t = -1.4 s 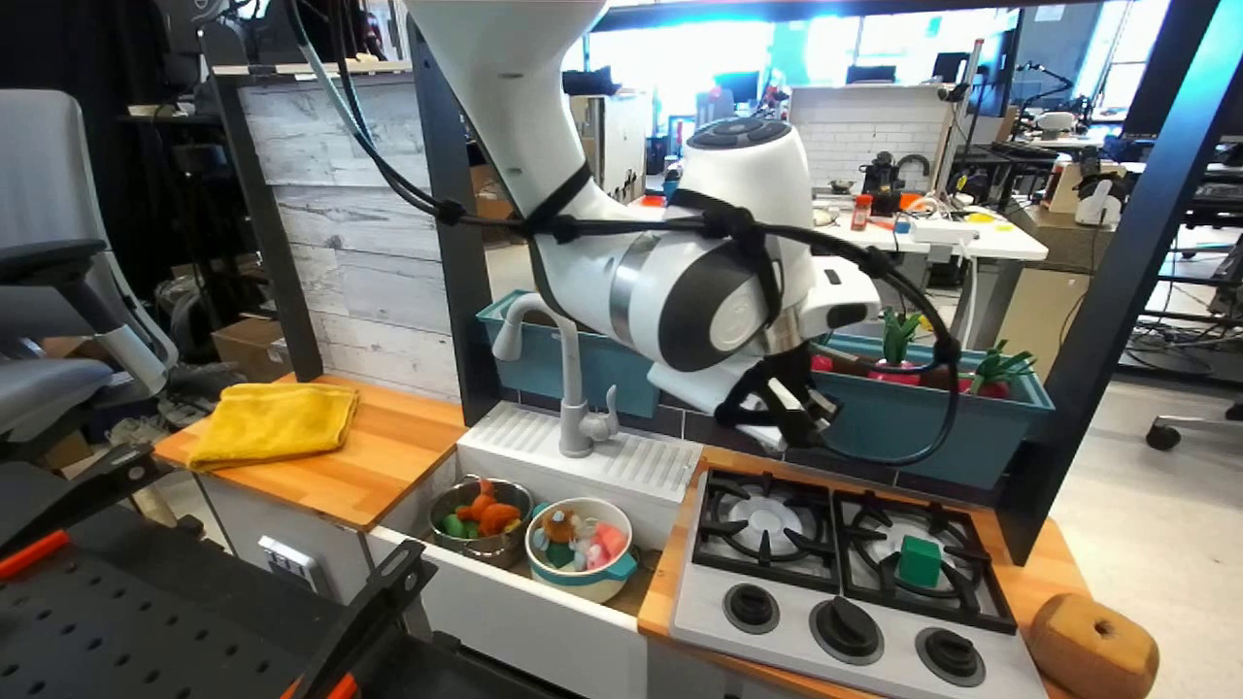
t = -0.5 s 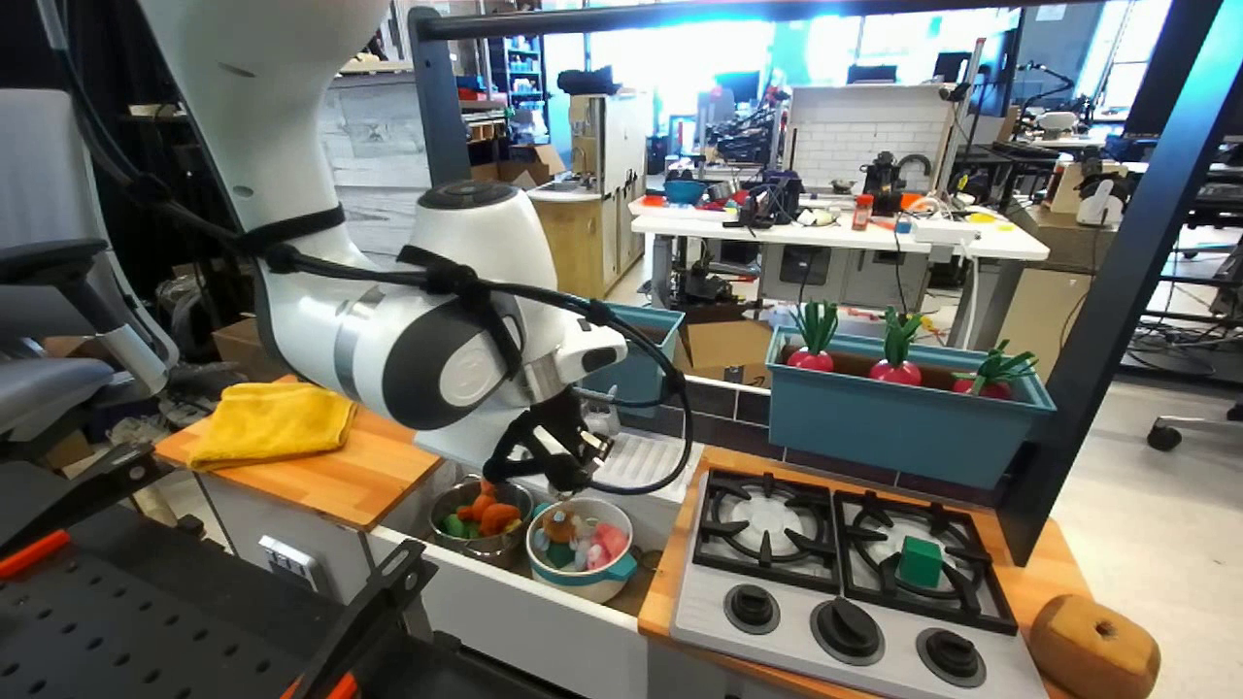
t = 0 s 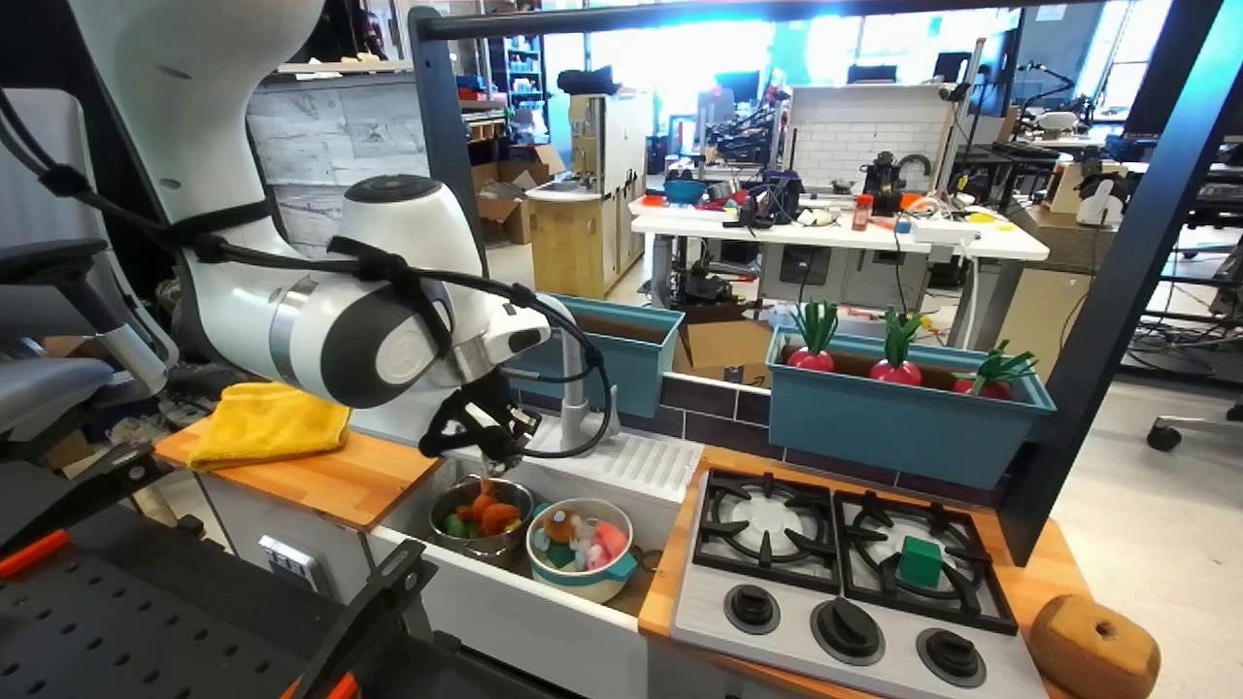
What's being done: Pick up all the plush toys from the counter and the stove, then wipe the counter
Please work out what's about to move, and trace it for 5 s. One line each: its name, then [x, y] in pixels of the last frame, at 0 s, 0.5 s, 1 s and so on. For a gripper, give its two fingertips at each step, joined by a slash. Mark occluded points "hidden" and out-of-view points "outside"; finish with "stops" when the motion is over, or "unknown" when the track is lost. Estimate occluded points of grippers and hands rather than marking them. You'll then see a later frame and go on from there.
leopard-spotted plush toy: [507, 439] [506, 463] [506, 488] [505, 511] stops
green block: [919, 563] [919, 563] [919, 563] [919, 563] [919, 563] [917, 560] [889, 518] [861, 476] [814, 441] [656, 477] [552, 513]
gripper: [507, 465]/[496, 462] [519, 469]/[486, 460] [714, 481]/[639, 447] [961, 507]/[865, 461] [980, 564]/[895, 513] [961, 571]/[906, 535] [956, 574]/[918, 549] [948, 523]/[907, 503] [845, 441]/[807, 428] [682, 472]/[649, 462] [544, 521]/[512, 515]

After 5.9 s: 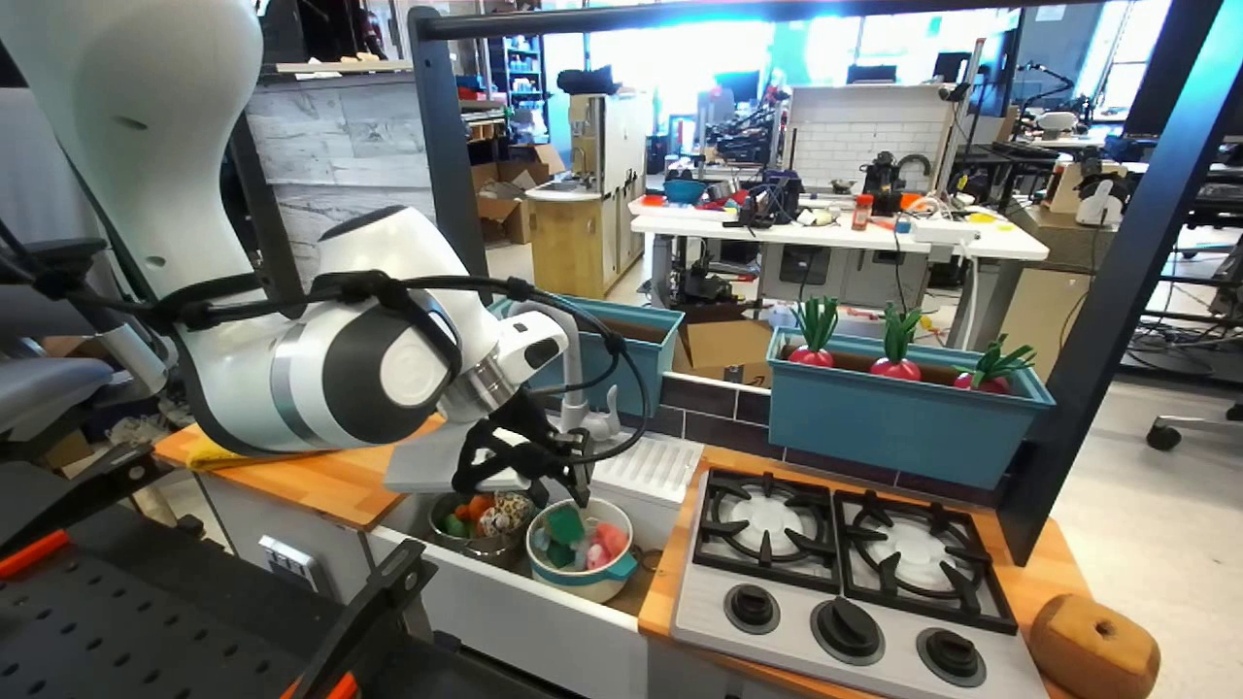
green block: [563, 524] [558, 550] stops
gripper: [582, 501]/[546, 503] [605, 470]/[534, 482] [568, 390]/[481, 405] [536, 360]/[436, 367] [455, 356]/[358, 363] [307, 342]/[230, 329] [302, 364]/[229, 348] [316, 355]/[248, 347] [296, 404]/[239, 397] [298, 420]/[242, 411] [330, 438]/[283, 428]

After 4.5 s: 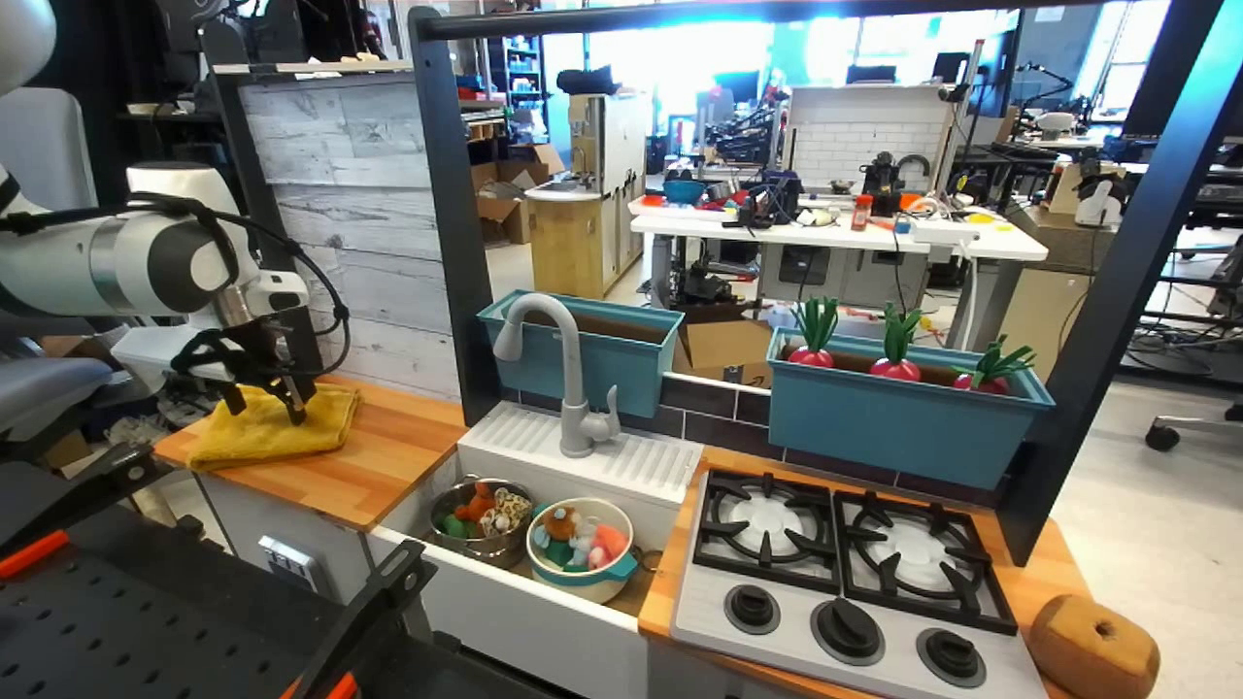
yellow cloth: [274, 423] [263, 421] [253, 419] [248, 418] [261, 419] [275, 421] [303, 421] [347, 422] [350, 421] [278, 414] [288, 423]
gripper: [299, 421]/[244, 412] [334, 437]/[287, 427] [338, 432]/[296, 421] [272, 429]/[230, 415] [363, 431]/[332, 417] [334, 440]/[301, 425] [287, 432]/[251, 418] [367, 431]/[335, 420] [385, 437]/[351, 424] [277, 434]/[242, 416] [313, 446]/[286, 429]

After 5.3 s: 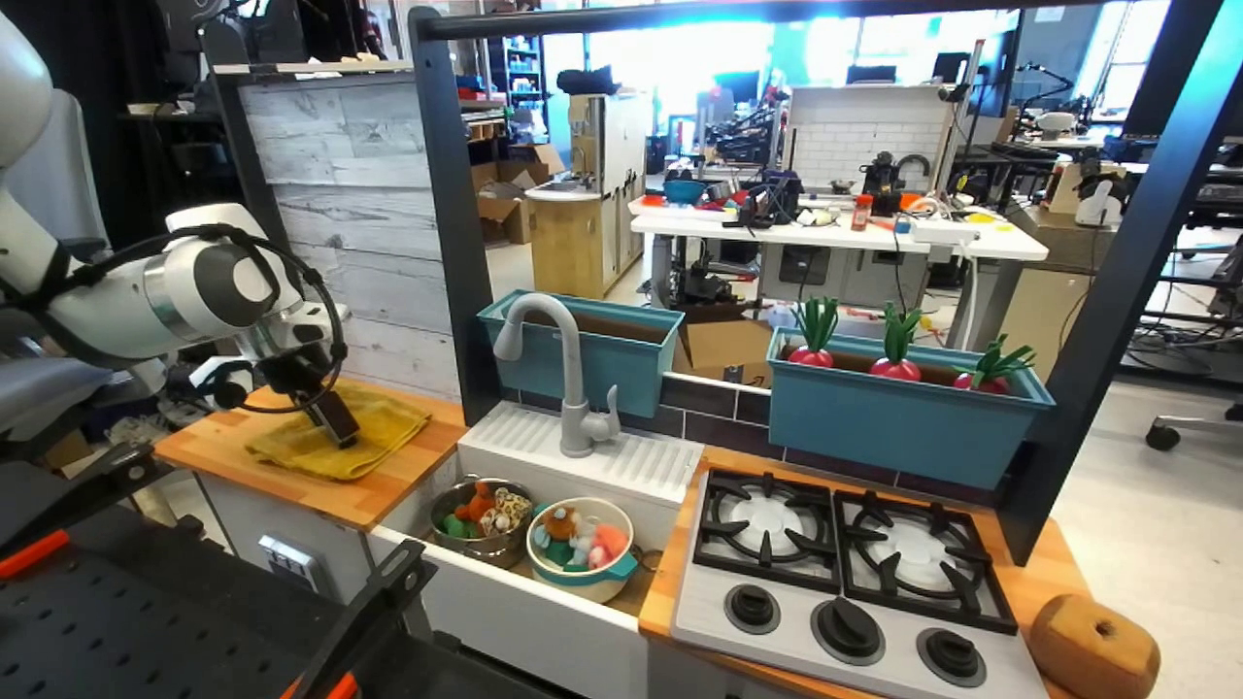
yellow cloth: [340, 433] [270, 420] [263, 411] [318, 418] [286, 415] [307, 418] [338, 429] [312, 416] [310, 419] [322, 439] [229, 417]
gripper: [356, 454]/[334, 438] [298, 448]/[272, 430] [275, 438]/[248, 419] [349, 448]/[329, 426] [307, 445]/[282, 424] [304, 442]/[279, 424] [365, 458]/[346, 440] [322, 439]/[302, 415] [320, 448]/[303, 422] [338, 472]/[320, 447] [238, 442]/[209, 414]

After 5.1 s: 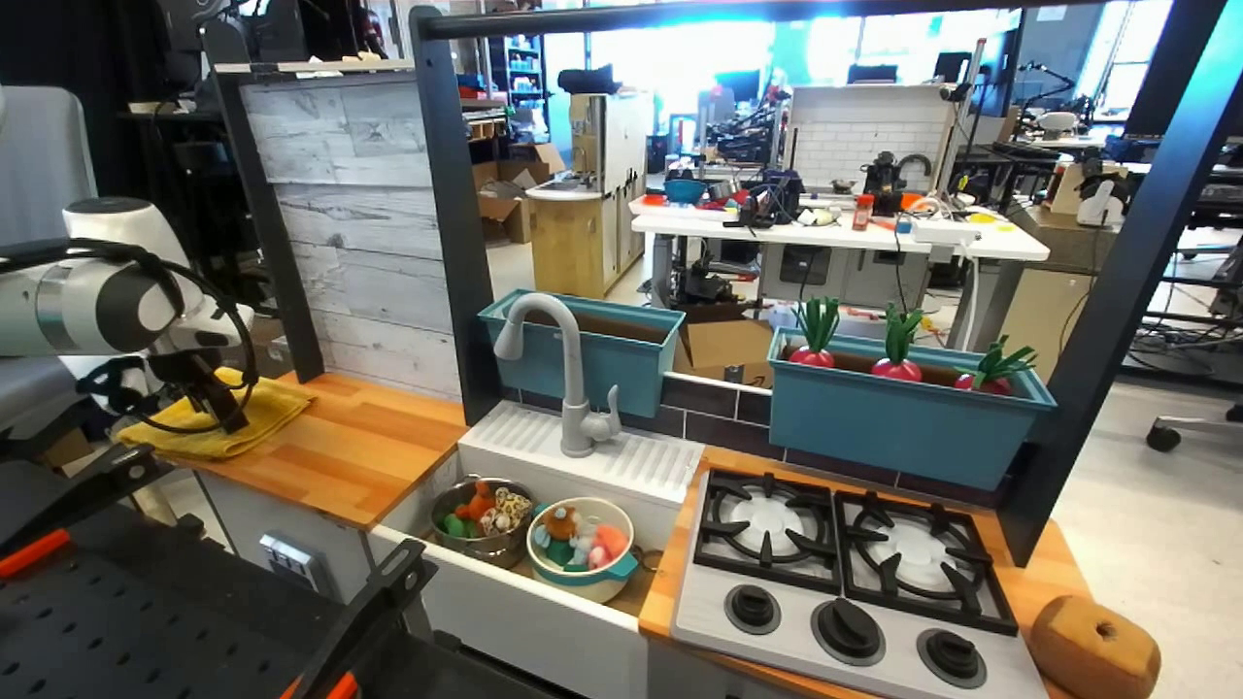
yellow cloth: [216, 414] [340, 435] [326, 439] [278, 439] [340, 460] [276, 428] [330, 423] [366, 430] [367, 438] [369, 446] [324, 438]
gripper: [236, 439]/[206, 412] [356, 445]/[331, 422] [332, 456]/[304, 437] [269, 453]/[238, 433] [363, 472]/[333, 459] [302, 440]/[269, 417] [315, 434]/[283, 415] [397, 441]/[368, 422] [276, 434]/[244, 409] [360, 461]/[335, 438] [326, 450]/[298, 429]

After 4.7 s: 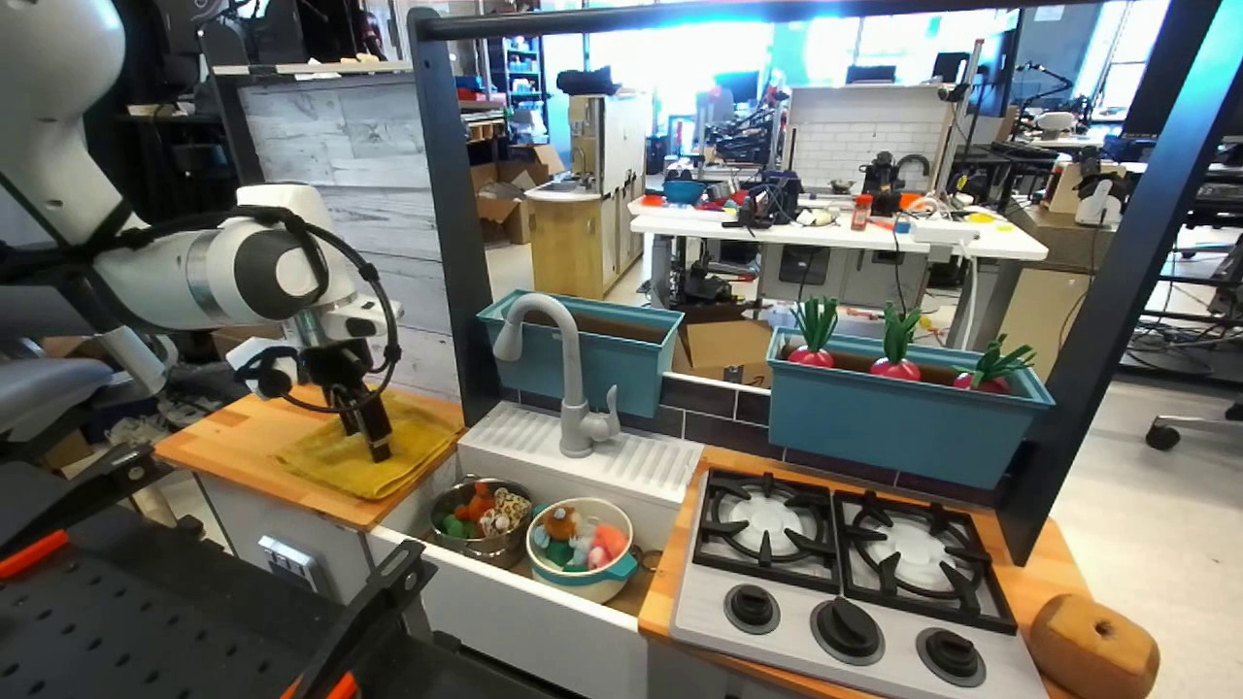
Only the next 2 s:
yellow cloth: [369, 449] [301, 433] [293, 429] [343, 438] [282, 423]
gripper: [383, 458]/[358, 436] [278, 448]/[249, 426] [330, 450]/[307, 424] [353, 460]/[333, 434] [298, 434]/[272, 410]

